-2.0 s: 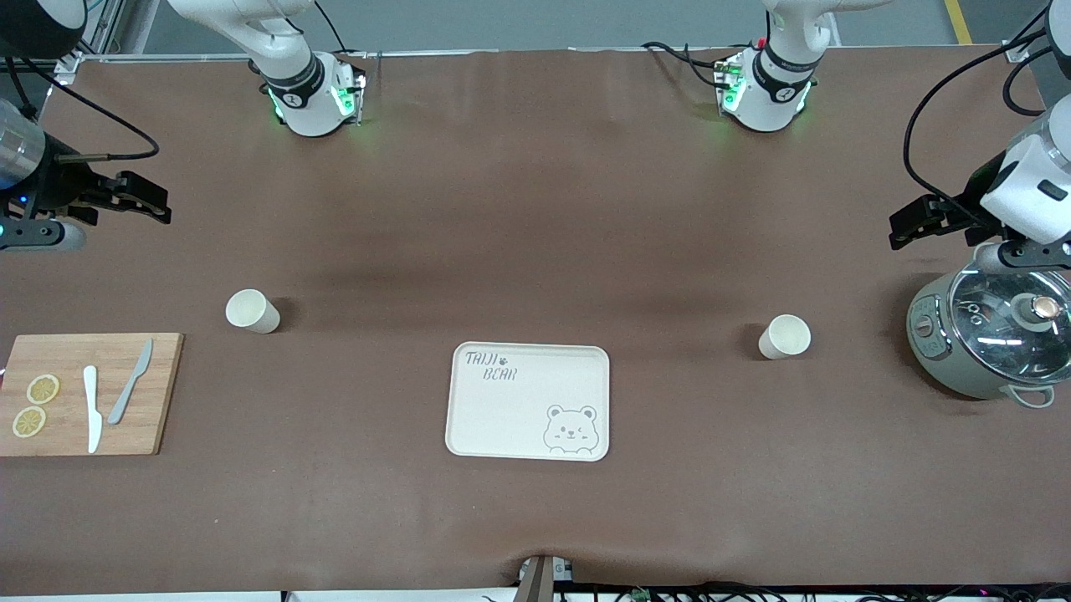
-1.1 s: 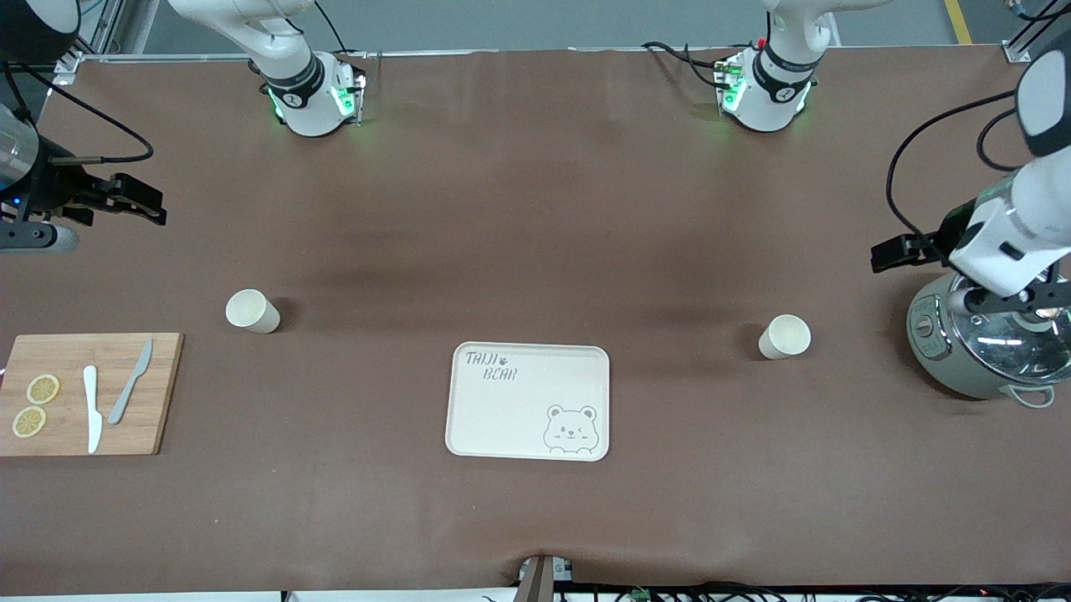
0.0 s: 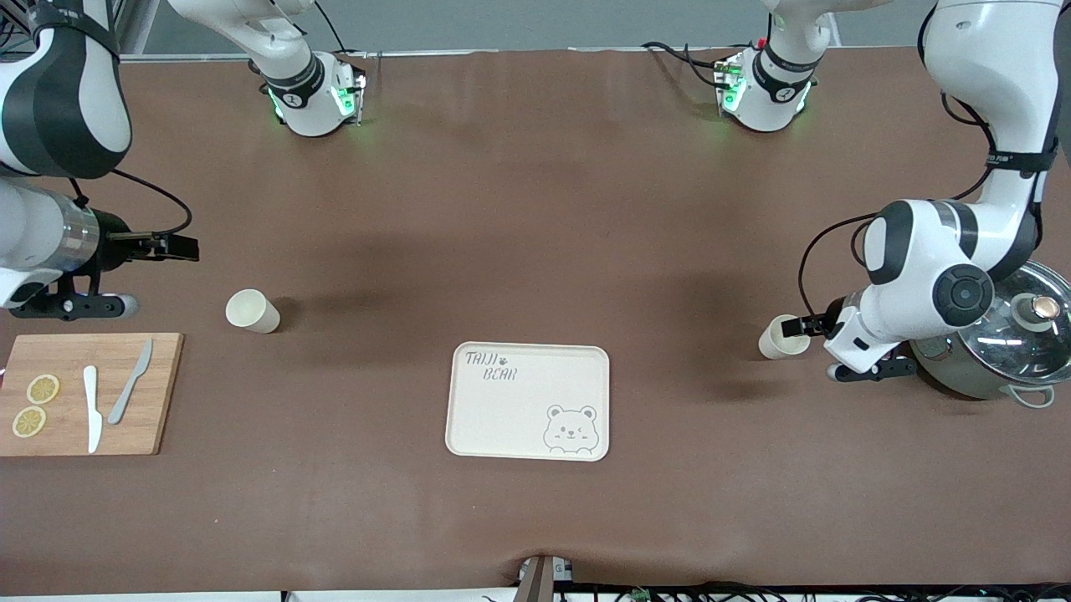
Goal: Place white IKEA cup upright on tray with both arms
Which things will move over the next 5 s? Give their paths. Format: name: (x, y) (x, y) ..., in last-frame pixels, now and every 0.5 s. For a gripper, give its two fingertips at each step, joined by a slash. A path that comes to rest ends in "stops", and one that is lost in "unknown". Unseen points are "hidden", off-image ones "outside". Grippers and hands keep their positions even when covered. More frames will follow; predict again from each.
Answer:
white cup: (253, 311) (253, 311) (253, 311) (253, 311) (253, 311) (253, 311) (253, 311) (253, 311) (259, 303) (258, 292) (268, 296)
white cup: (785, 336) (785, 335) (783, 331) (756, 335) (728, 338) (688, 347) (632, 364) (590, 377) (581, 380) stops
robot's left gripper: (788, 332)/(834, 327) (788, 334)/(823, 329) (800, 333)/(803, 333) (809, 335)/(811, 335) (772, 338)/(774, 338) (699, 338)/(701, 338) (635, 365)/(636, 363) (595, 371)/(596, 370) (583, 380)/(595, 366) (591, 403)/(620, 367) (648, 407)/(675, 366)
robot's right gripper: (133, 254)/(194, 254) (135, 261)/(192, 263) (132, 262)/(186, 267) (134, 264)/(186, 271) (142, 292)/(190, 301) (164, 303)/(208, 313) (196, 298)/(230, 308) (221, 298)/(242, 306) (243, 288)/(243, 288) (243, 274)/(243, 274) (254, 276)/(254, 276)

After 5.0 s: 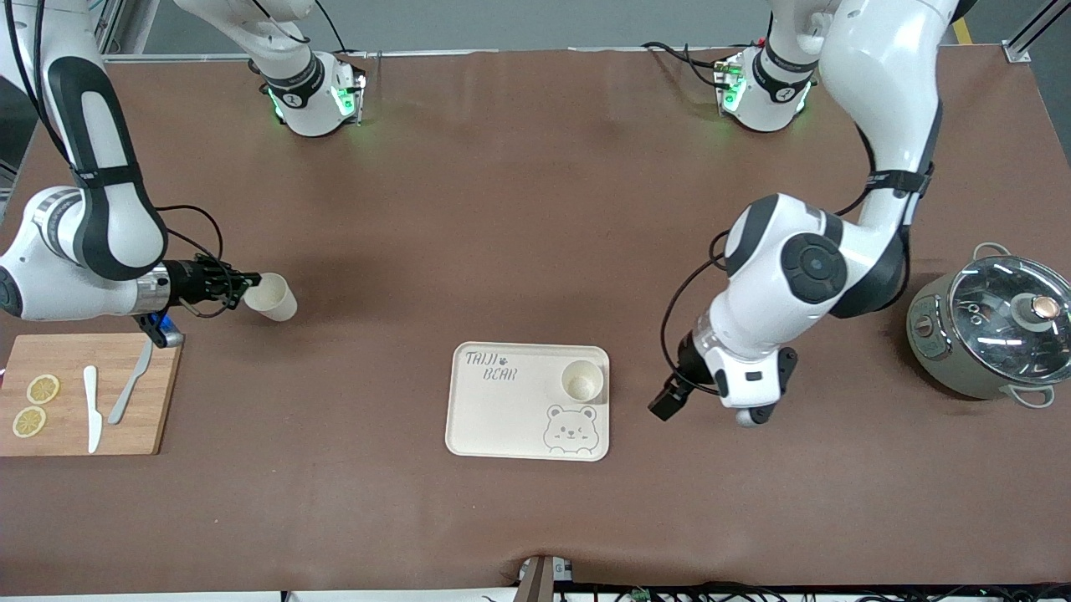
white cup: (269, 296) (321, 324) (390, 333) (458, 343) (468, 370) (478, 374) (480, 370) stops
robot's left gripper: (654, 409)/(681, 367) (728, 406)/(756, 364) (804, 381)/(841, 344) (865, 357)/(917, 332) (875, 320)/(939, 308) (914, 281)/(984, 280) (909, 276)/(981, 277) (909, 260)/(984, 261) (913, 206)/(991, 207) (903, 188)/(978, 189) (905, 181)/(980, 182)
robot's right gripper: (258, 278)/(258, 279) (314, 304)/(314, 305) (378, 319)/(378, 320) (460, 321)/(460, 322) (474, 349)/(474, 350) (483, 354)/(483, 355) (486, 350)/(486, 353) (485, 332)/(483, 359) (471, 307)/(475, 355) (454, 311)/(459, 361) (398, 323)/(412, 374)

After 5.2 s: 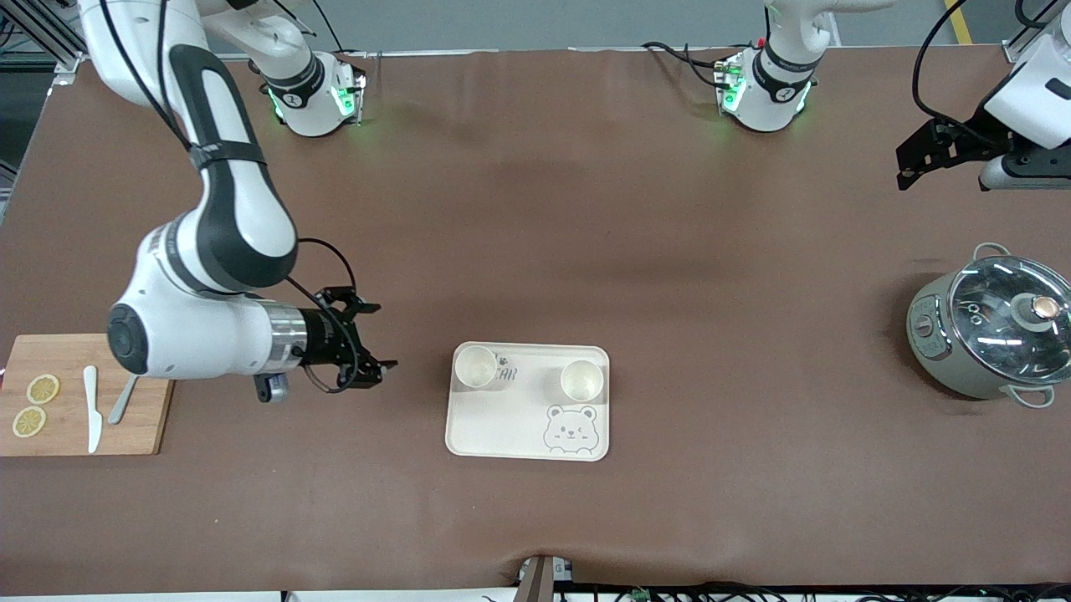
robot's left gripper: (902, 185)/(977, 186) (897, 190)/(970, 191) (896, 191)/(970, 192) (898, 191)/(971, 192) (898, 191)/(971, 192) (901, 194)/(974, 195) (903, 194)/(977, 194) (903, 194)/(976, 195) (905, 194)/(978, 194) (917, 190)/(991, 189) (921, 196)/(995, 195)
robot's right gripper: (379, 312)/(394, 363) (300, 286)/(321, 337) (208, 262)/(247, 300) (140, 253)/(188, 273) (114, 230)/(173, 233) (93, 233)/(156, 231) (80, 227)/(144, 226) (68, 218)/(134, 216) stops

